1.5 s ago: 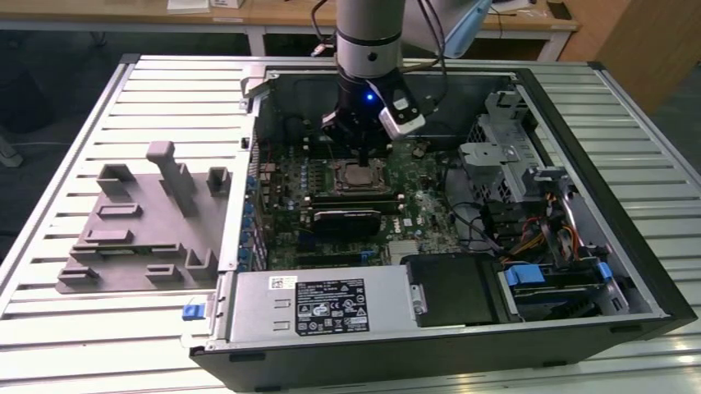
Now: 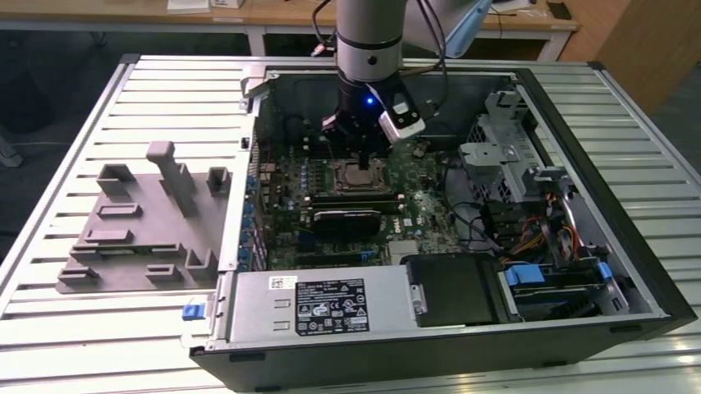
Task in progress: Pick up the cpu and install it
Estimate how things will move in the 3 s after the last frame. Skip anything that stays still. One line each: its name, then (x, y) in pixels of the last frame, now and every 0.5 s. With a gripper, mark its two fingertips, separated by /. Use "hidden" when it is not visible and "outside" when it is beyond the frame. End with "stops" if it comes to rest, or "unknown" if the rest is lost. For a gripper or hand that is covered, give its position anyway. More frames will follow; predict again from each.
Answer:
gripper: (362, 170)/(362, 170) (362, 170)/(362, 170) (360, 170)/(360, 170) (352, 170)/(352, 170) (344, 170)/(343, 170) (335, 170)/(335, 170) (331, 170)/(330, 170)

